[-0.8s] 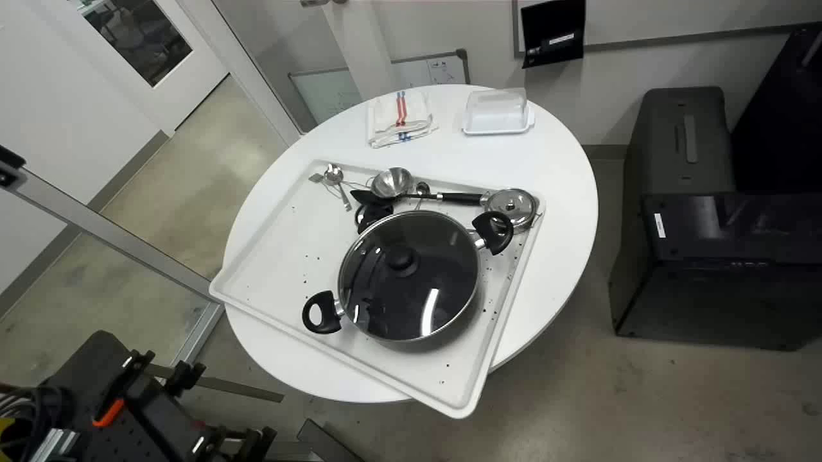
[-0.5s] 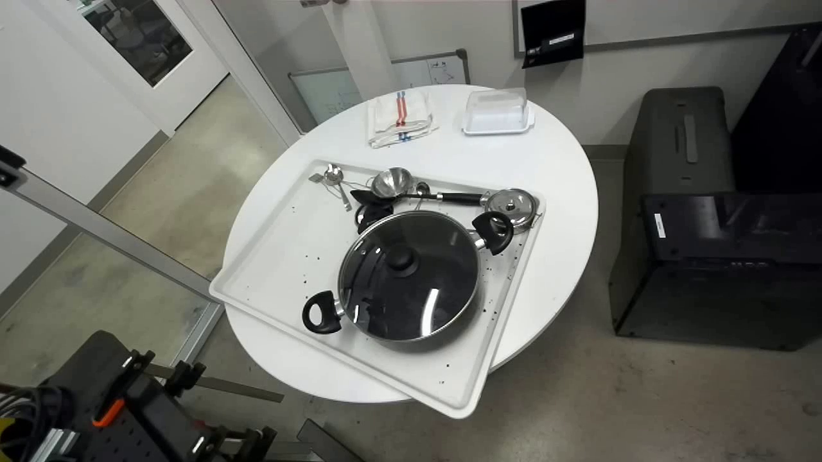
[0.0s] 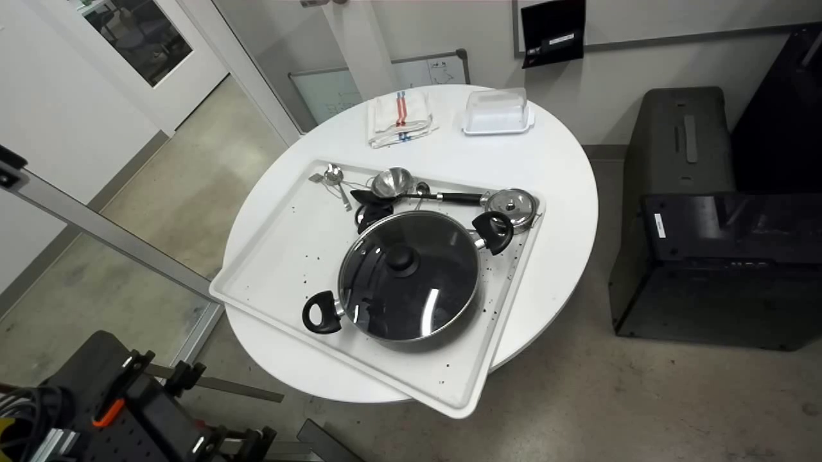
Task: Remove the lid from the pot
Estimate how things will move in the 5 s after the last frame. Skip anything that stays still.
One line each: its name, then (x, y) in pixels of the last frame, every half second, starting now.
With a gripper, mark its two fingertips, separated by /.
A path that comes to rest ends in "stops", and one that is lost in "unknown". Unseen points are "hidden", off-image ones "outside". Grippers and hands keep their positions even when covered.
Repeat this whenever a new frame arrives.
gripper: (24, 181)/(24, 165) (67, 200)/(63, 180) (155, 220)/(142, 195) (230, 221)/(205, 195) (301, 206)/(270, 182) (345, 215)/(313, 191) (380, 243)/(348, 216) (400, 269)/(369, 240) (414, 277)/(384, 248) (418, 275)/(394, 251) (416, 268)/(399, 253)

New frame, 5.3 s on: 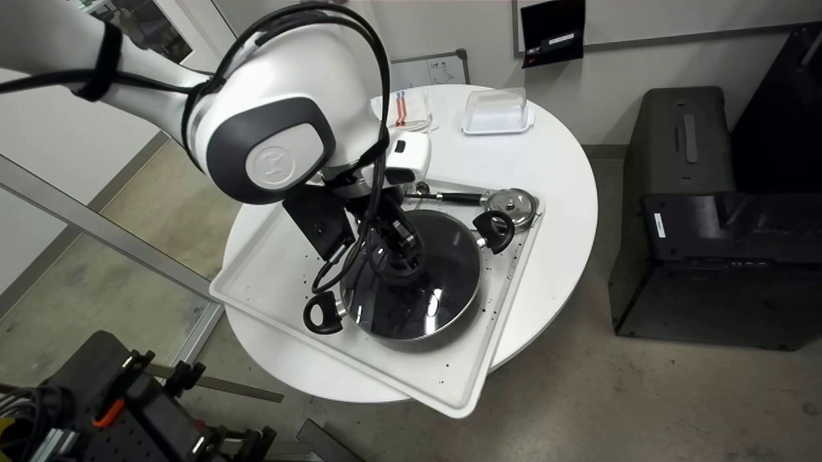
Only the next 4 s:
glass pot lid with black knob: (410, 273) (395, 265) (363, 254) (326, 253) (289, 250) (269, 257) (280, 275) (293, 271) (306, 268)
gripper: (415, 268)/(399, 253) (399, 257)/(382, 243) (368, 244)/(350, 231) (329, 239)/(311, 232) (289, 235)/(273, 234) (267, 240)/(252, 242) (279, 258)/(264, 258) (297, 256)/(283, 254) (308, 256)/(294, 254)

